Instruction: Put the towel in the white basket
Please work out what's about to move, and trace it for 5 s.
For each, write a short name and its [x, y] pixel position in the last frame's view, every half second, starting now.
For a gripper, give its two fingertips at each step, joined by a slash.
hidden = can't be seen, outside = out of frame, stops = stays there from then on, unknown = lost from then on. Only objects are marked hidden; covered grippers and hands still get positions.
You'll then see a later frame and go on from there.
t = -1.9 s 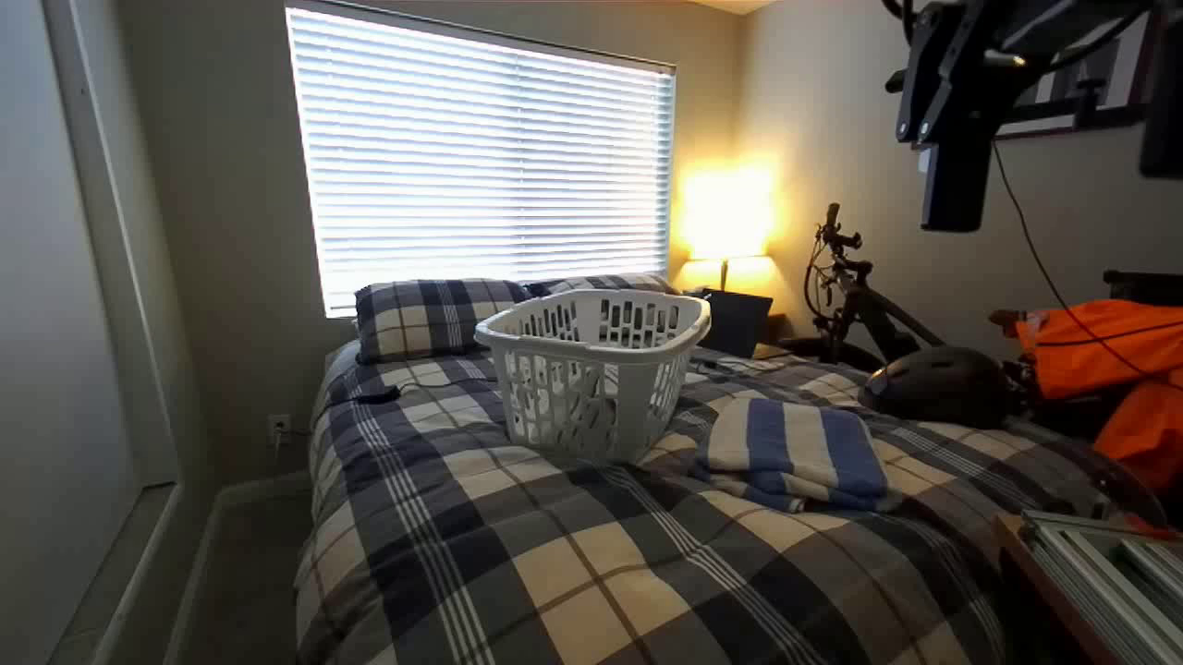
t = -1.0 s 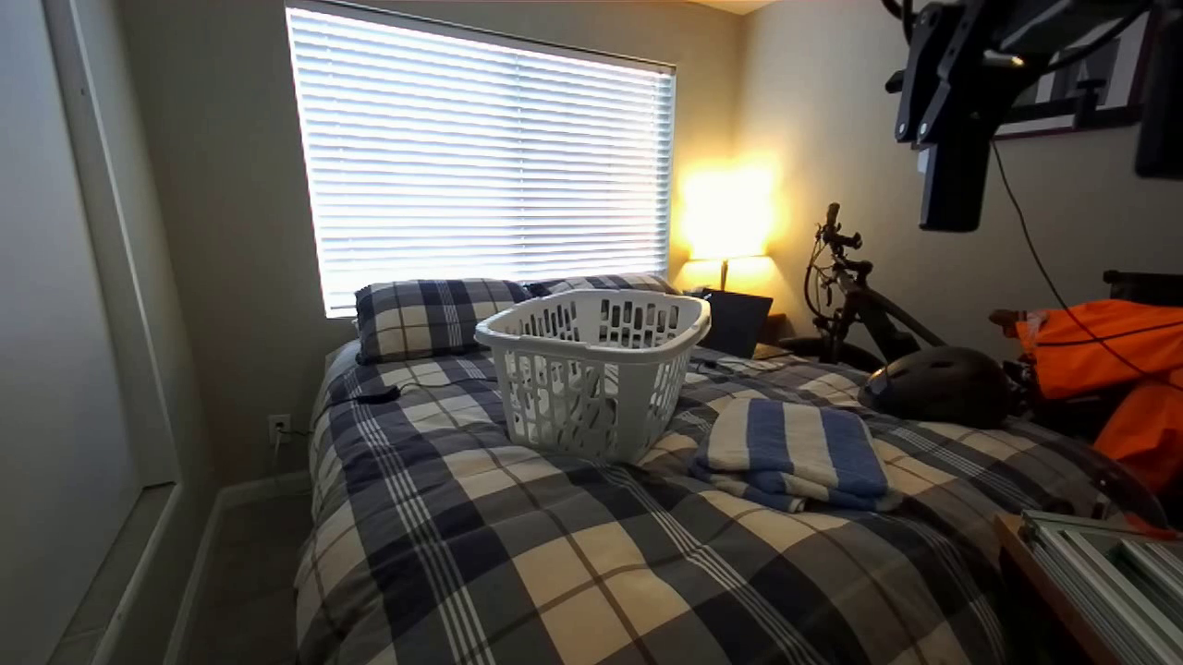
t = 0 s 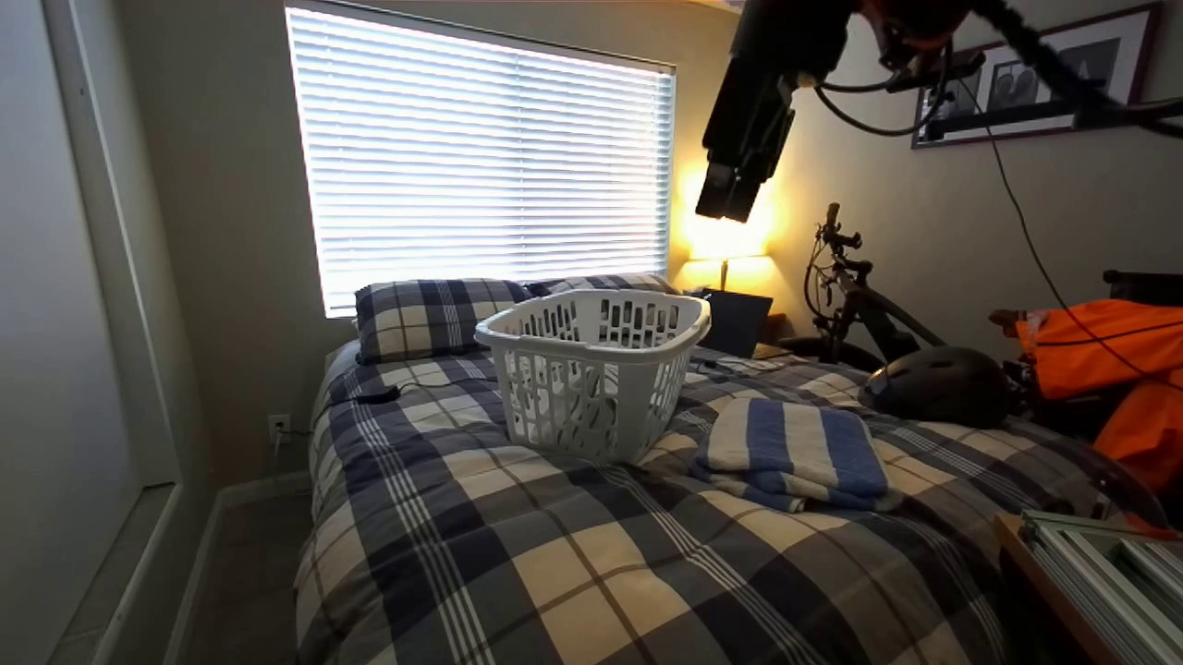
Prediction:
gripper: [734, 219]/[708, 215] [718, 300]/[682, 313] [727, 355]/[690, 374] [754, 364]/[721, 388] [764, 372]/[732, 398] [764, 372]/[732, 398] [776, 389]/[747, 420] [770, 412]/[744, 445] [761, 433]/[738, 468] [760, 441]/[742, 478] [759, 446]/[750, 484]

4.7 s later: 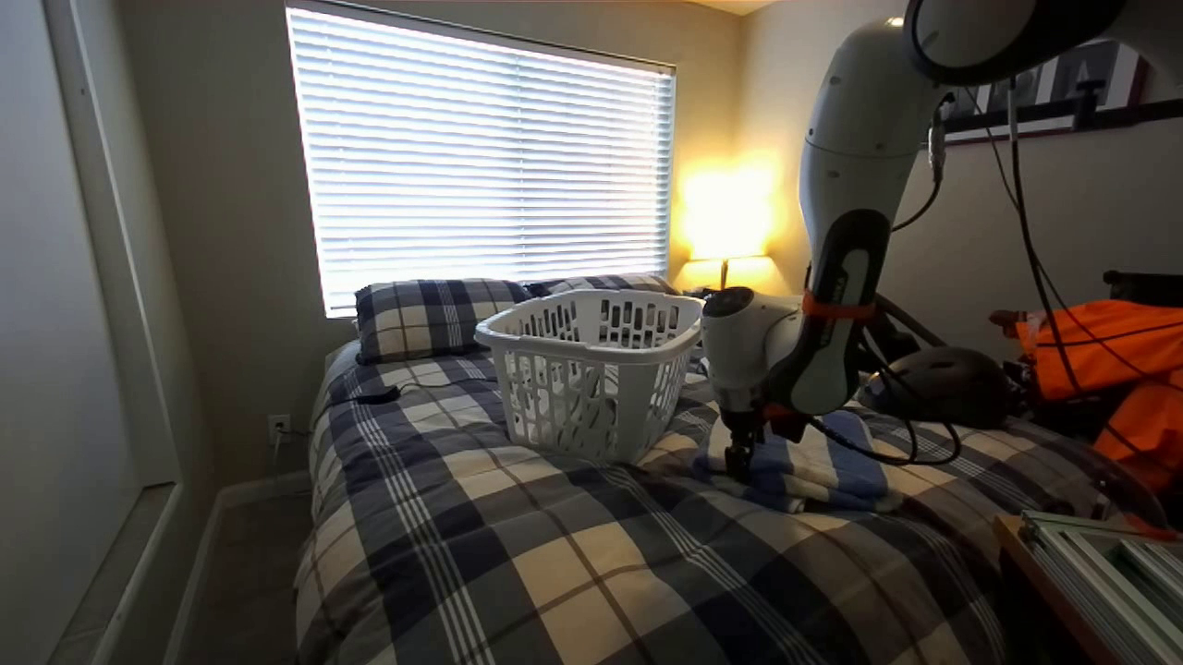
blue and white striped towel: [793, 453] [794, 453] [795, 454] [797, 456] [800, 458] [789, 436] [775, 409] [765, 402] [749, 366] [730, 349] [743, 314]
gripper: [757, 444]/[743, 481] [760, 439]/[751, 477] [754, 425]/[744, 455] [753, 446]/[748, 456] [766, 435]/[763, 439] [765, 381]/[762, 385] [763, 334]/[759, 337] [760, 331]/[756, 333] [756, 279]/[752, 281] [743, 204]/[739, 205] [733, 145]/[729, 147]

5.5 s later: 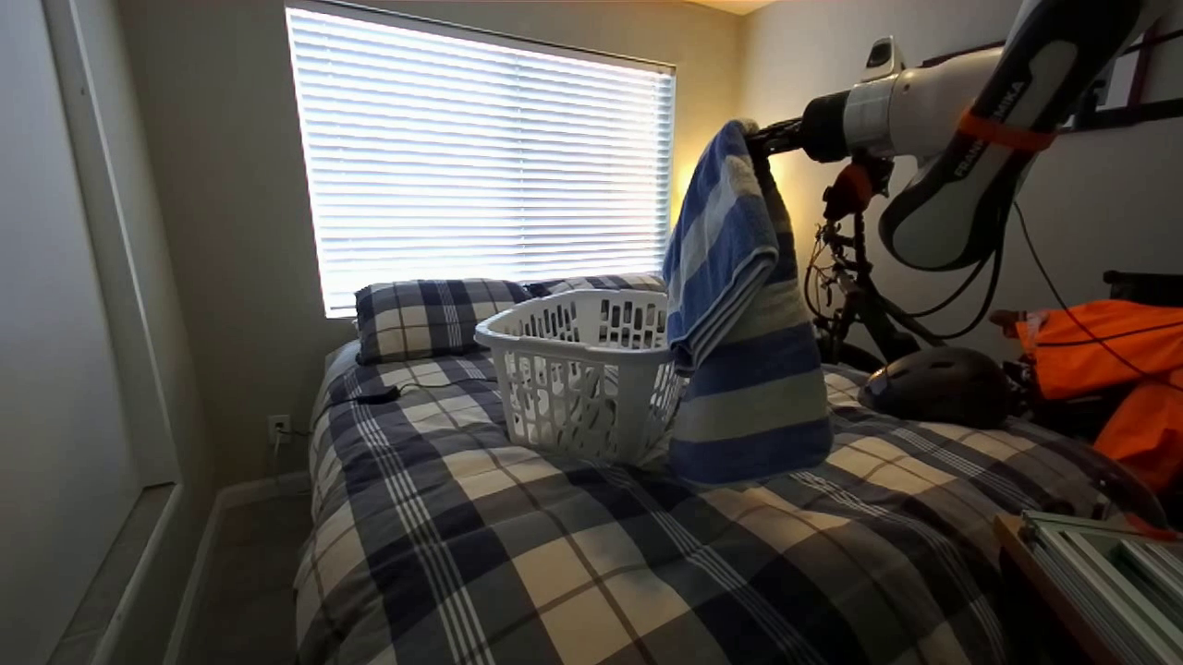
blue and white striped towel: [745, 318] [722, 283] [699, 249] [684, 219] [697, 212] [693, 217] [665, 211] [648, 232] [636, 265] [625, 299] [625, 327]
gripper: [731, 145]/[727, 147] [693, 79]/[688, 80] [653, 53]/[648, 54] [682, 63]/[677, 63] [678, 61]/[673, 62] [676, 79]/[671, 79] [641, 65]/[636, 65] [627, 91]/[621, 90] [622, 154]/[617, 153] [622, 202]/[617, 203] [631, 223]/[617, 226]

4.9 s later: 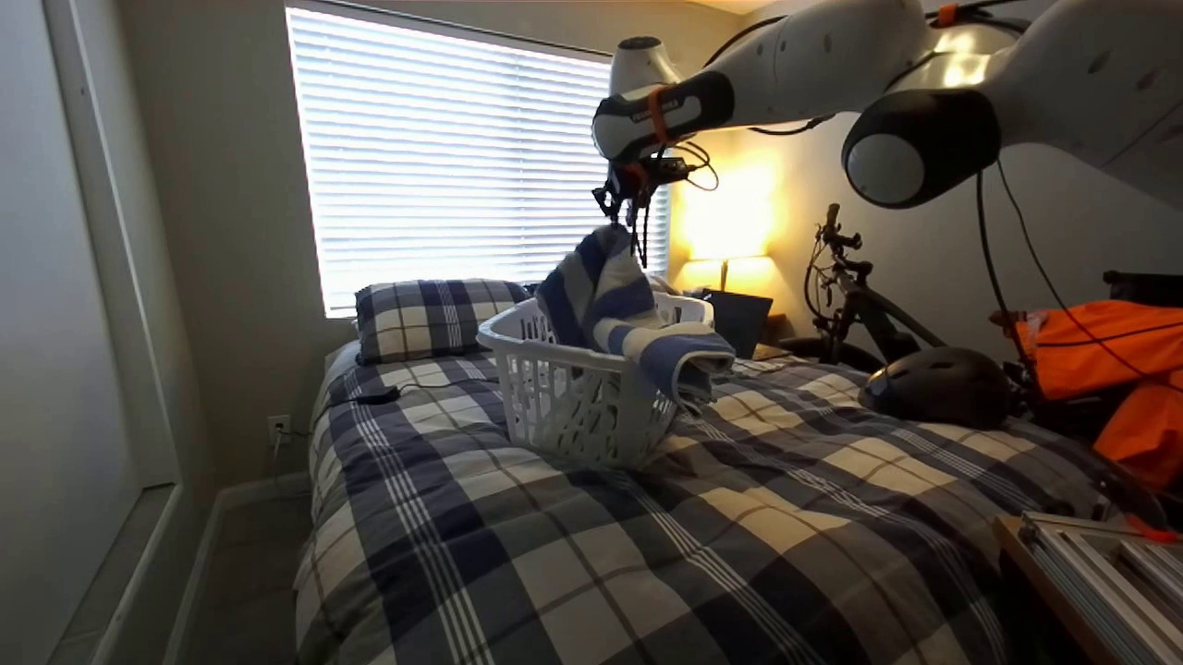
blue and white striped towel: [625, 321] [623, 361] [623, 364] [623, 364] [623, 364] [623, 364] [623, 364] [623, 362] [625, 356] [626, 351] [627, 345]
gripper: [629, 222]/[617, 225] [677, 197]/[649, 214] [701, 211]/[678, 230] [704, 220]/[686, 234] [696, 233]/[682, 243] [702, 271]/[689, 277] [695, 306]/[689, 310] [693, 325]/[698, 325] [687, 324]/[690, 325] [666, 306]/[667, 306] [637, 265]/[636, 266]

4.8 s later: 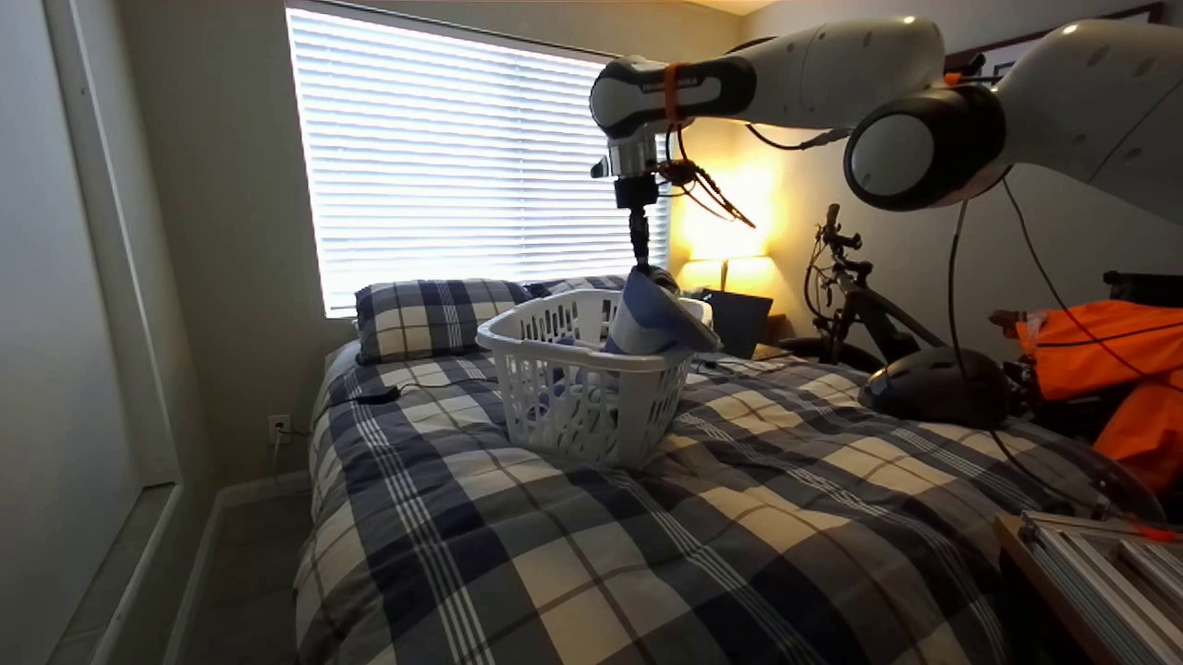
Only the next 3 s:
gripper: [647, 276]/[648, 277] [630, 256]/[628, 257] [638, 245]/[636, 246] [649, 272]/[633, 274] [670, 279]/[646, 285] [712, 260]/[702, 269] [682, 210]/[679, 222]

